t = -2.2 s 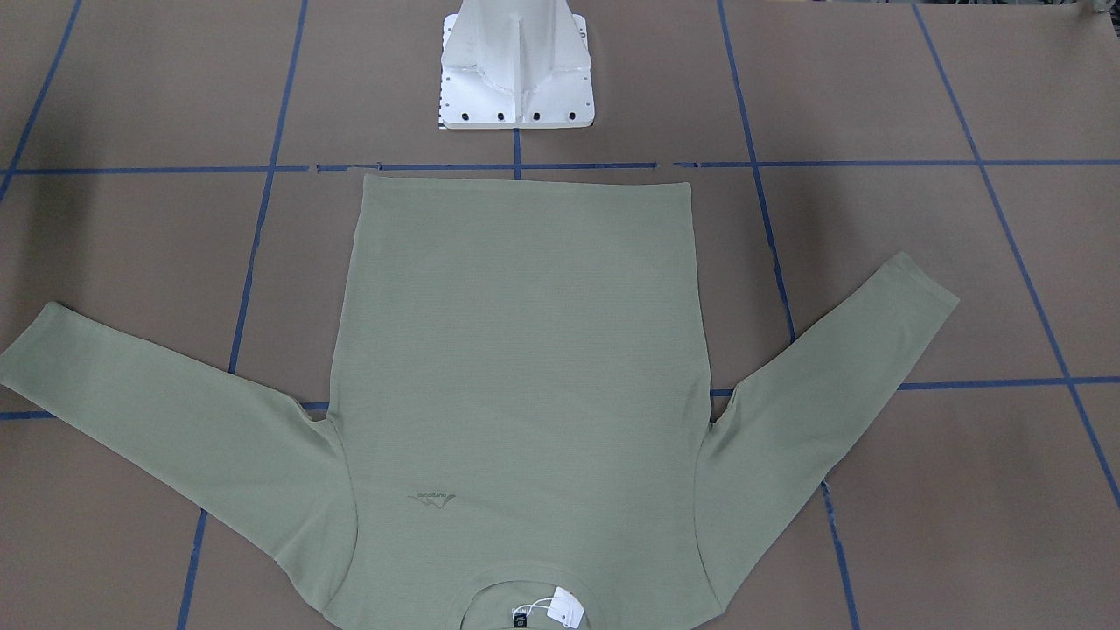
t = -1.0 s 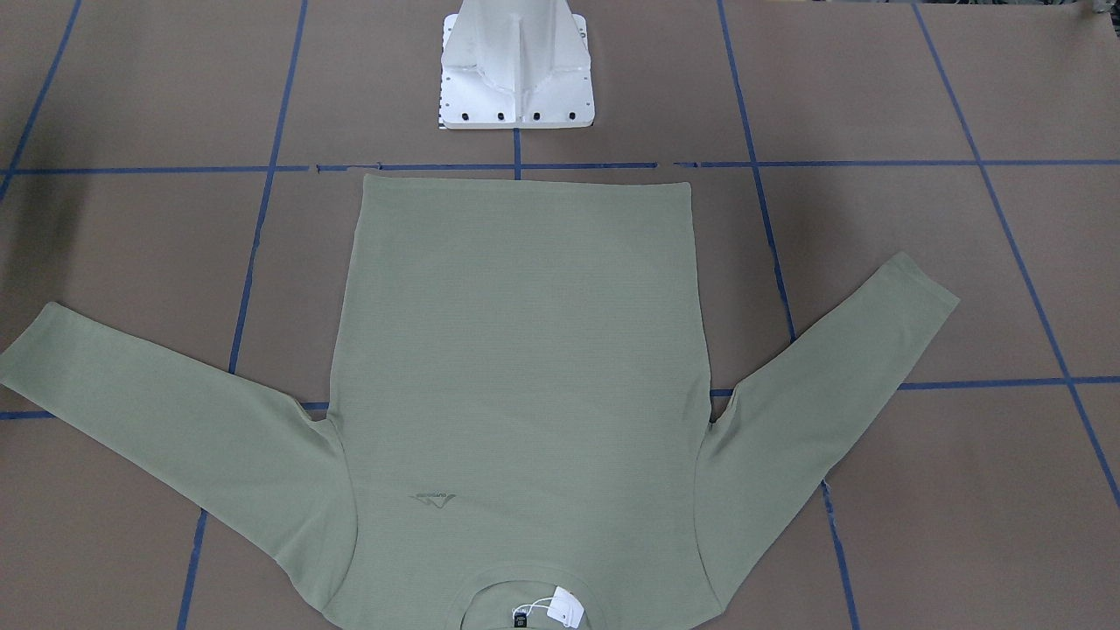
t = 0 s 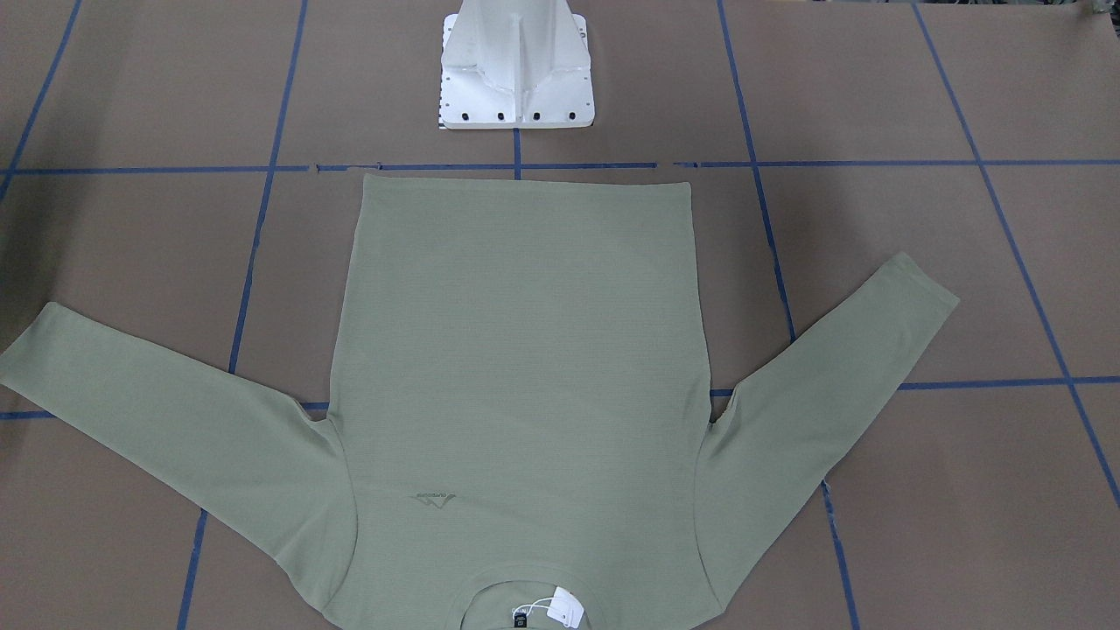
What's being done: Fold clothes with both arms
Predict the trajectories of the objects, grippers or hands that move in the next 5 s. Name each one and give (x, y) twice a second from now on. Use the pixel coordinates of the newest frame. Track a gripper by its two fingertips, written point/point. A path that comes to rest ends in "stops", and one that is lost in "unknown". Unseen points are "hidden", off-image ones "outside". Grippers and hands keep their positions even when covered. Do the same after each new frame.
green long-sleeved shirt: (506, 423) (506, 423) (506, 423) (506, 423) (506, 423) (506, 423) (506, 423) (506, 423) (510, 424) (518, 425) (528, 425)
robot's right gripper: outside outside (5, 376)/outside (12, 375)/outside (24, 372)/outside (23, 371)/outside (20, 369)/outside (8, 365)/(6, 365) (9, 358)/(8, 358) (55, 353)/(55, 353) (241, 379)/(240, 378)

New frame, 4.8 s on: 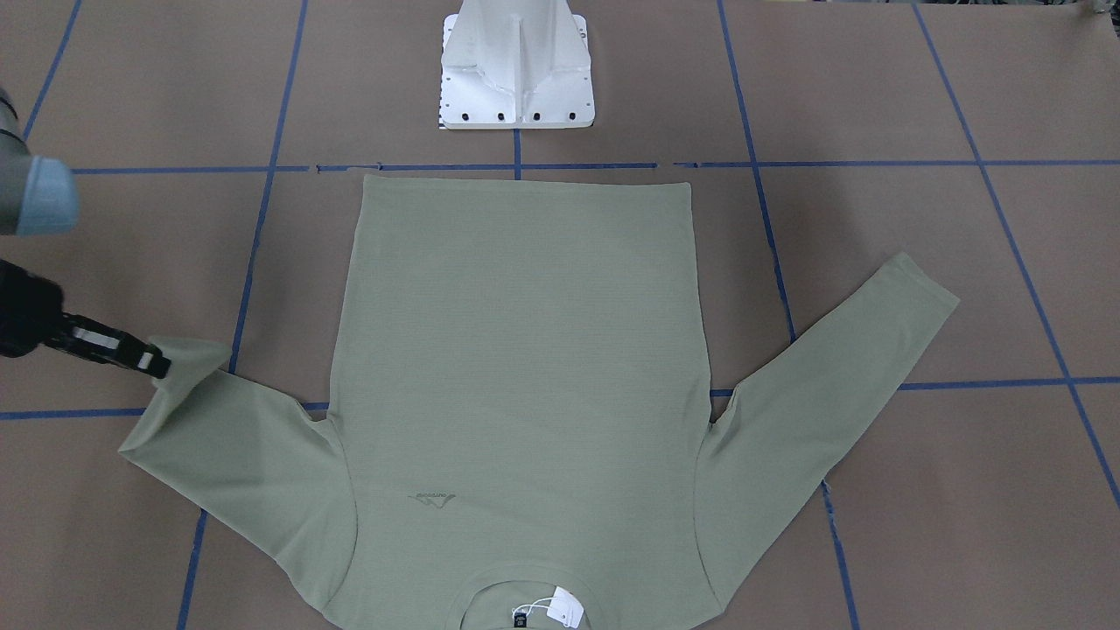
green long-sleeved shirt: (523, 425) (539, 424) (551, 423) (556, 421) (562, 419) stops
robot's left gripper: outside outside outside outside outside/(1118, 240) outside/(1074, 247) (1048, 280)/(995, 267) (1005, 298)/(956, 291) (980, 296)/(939, 292) (972, 295)/(935, 291) (965, 294)/(928, 289)
robot's right gripper: (166, 370)/(165, 370) (401, 382)/(400, 382) (610, 391)/(609, 391) (683, 369)/(682, 369) (707, 372)/(706, 373) (746, 368)/(698, 370) (746, 361)/(672, 361) (649, 366)/(579, 363) (599, 371)/(532, 368) stops

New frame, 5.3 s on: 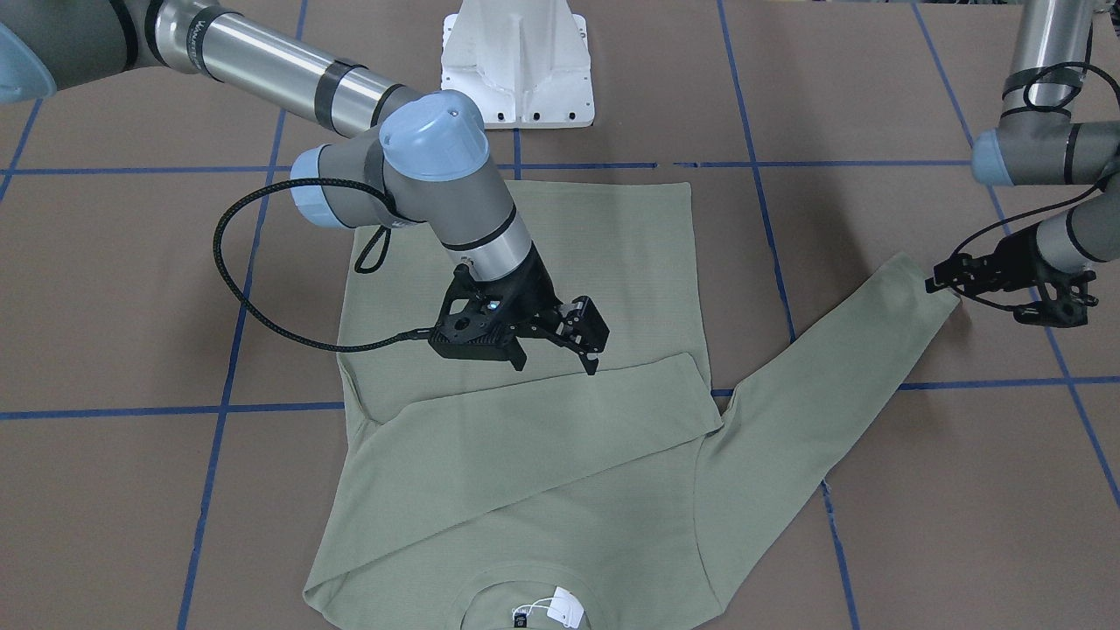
green long-sleeved shirt: (565, 418) (565, 418) (565, 418) (564, 418) (564, 418) (556, 418) (544, 418) (532, 418) stops
robot's left gripper: (963, 293)/(927, 288) (960, 292)/(925, 288) (956, 294)/(925, 290) (939, 295)/(932, 294) (923, 291)/(923, 291) (872, 297)/(871, 297) (726, 297)/(726, 297) (528, 313)/(528, 313) (400, 349)/(400, 349) (381, 380)/(380, 380) (355, 367)/(346, 367)
robot's right gripper: (591, 372)/(525, 369) (587, 371)/(521, 367) (586, 371)/(521, 367) (575, 368)/(510, 365) (558, 356)/(494, 355) (495, 356)/(433, 355) (330, 373)/(269, 371) (142, 379)/(81, 379) (52, 383)/outside stops

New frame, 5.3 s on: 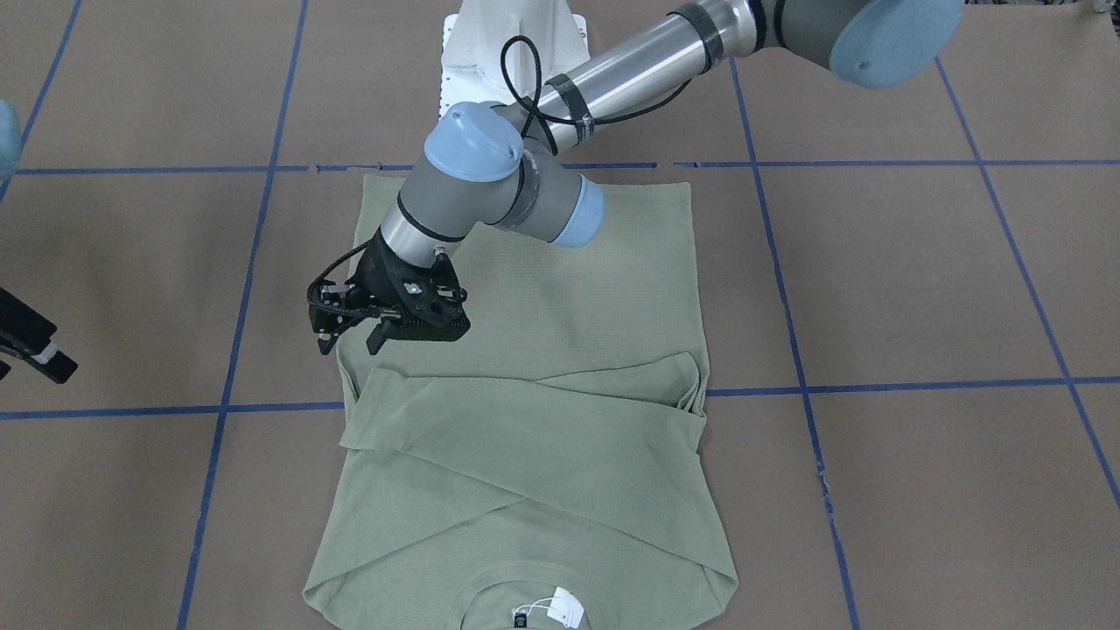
robot's left gripper: (365, 353)/(326, 352) (426, 310)/(387, 305) (538, 293)/(505, 285) (601, 275)/(570, 267) (613, 278)/(581, 271) (616, 279)/(584, 272) (621, 280)/(589, 273) (625, 280)/(594, 274) (640, 270)/(611, 269) (652, 222)/(625, 229) (674, 192)/(650, 202)
robot's right gripper: (65, 376)/(3, 378) (158, 339)/(104, 336) (298, 272)/(250, 264) (379, 209)/(335, 198) (399, 178)/(360, 166) (392, 179)/(358, 167) (387, 182)/(361, 173) (374, 181)/(370, 179) (373, 173)/(373, 173) stops

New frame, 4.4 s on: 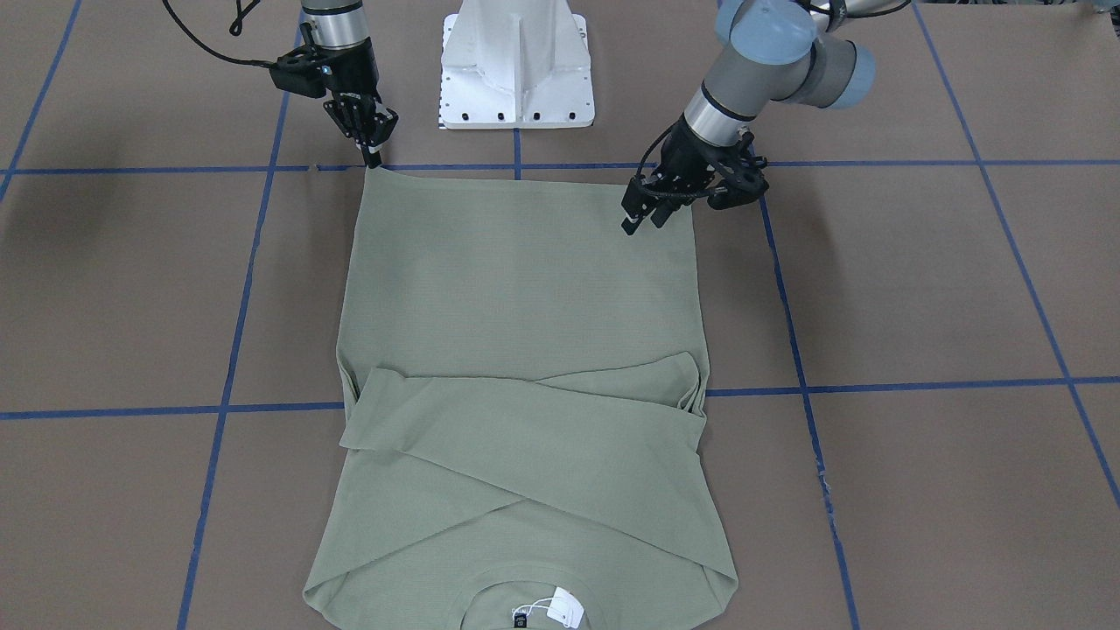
green long-sleeved shirt: (523, 416) (523, 416) (523, 416) (523, 416) (523, 414) (522, 413) (521, 410) (520, 404) (518, 397) (520, 429) (521, 453)
robot's left gripper: (653, 228)/(626, 234) (670, 195)/(645, 204) (686, 181)/(662, 191) (688, 180)/(666, 189) (683, 183)/(680, 185) (672, 170)/(671, 170) (669, 135)/(668, 135) (662, 108)/(662, 108) (652, 143)/(652, 143) (700, 262)/(700, 262) (744, 389)/(744, 389)
robot's right gripper: (376, 168)/(375, 168) (376, 168)/(376, 168) (377, 167)/(377, 167) (378, 167)/(377, 166) (378, 166)/(378, 166) (378, 164)/(377, 164) (364, 142)/(363, 142) (348, 120)/(348, 120) (347, 151)/(347, 151) (332, 249)/(331, 249) (307, 392)/(307, 392)

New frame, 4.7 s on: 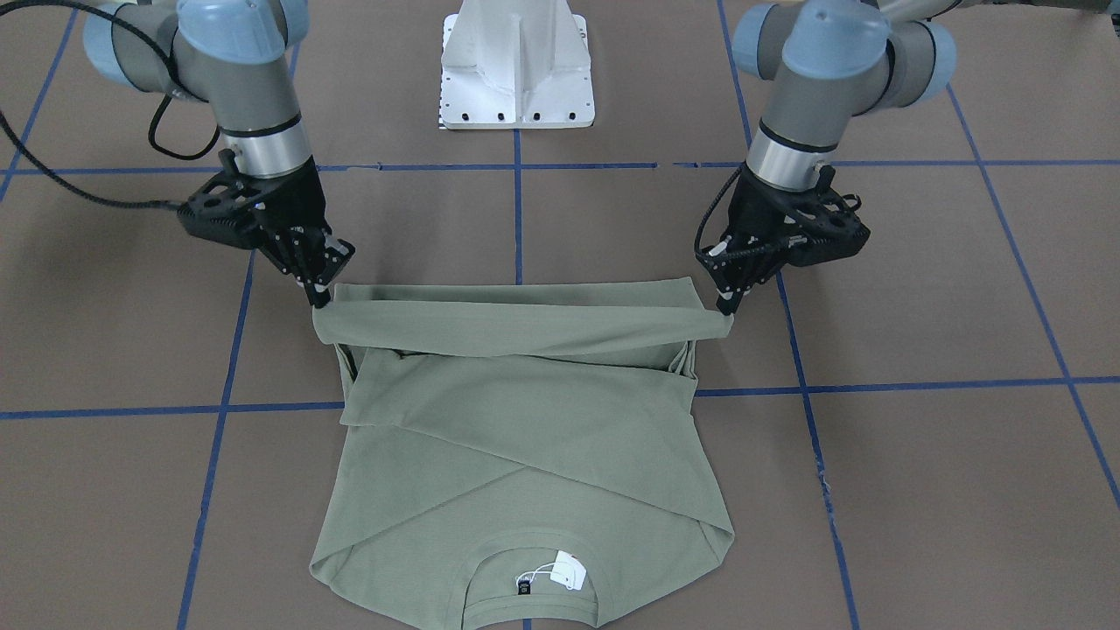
green long-sleeved shirt: (521, 448) (521, 457) (520, 466) (520, 472) (520, 472) (520, 472) (520, 472) (520, 472) (520, 472) (520, 472) (500, 443)
robot's left gripper: (724, 311)/(724, 311) (744, 426)/(744, 426) (744, 482)/(744, 482) (751, 503)/(751, 503) (757, 503)/(740, 508) (754, 501)/(735, 506) (760, 497)/(740, 502) stops
robot's right gripper: (323, 303)/(322, 303) (300, 441)/(299, 441) (297, 514)/(296, 514) (299, 529)/(299, 529) (309, 530)/(298, 524) (345, 457)/(293, 436) (353, 385)/(303, 362) (354, 370)/(313, 347) (351, 366)/(315, 344) (349, 362)/(318, 342) (341, 353)/(329, 345)

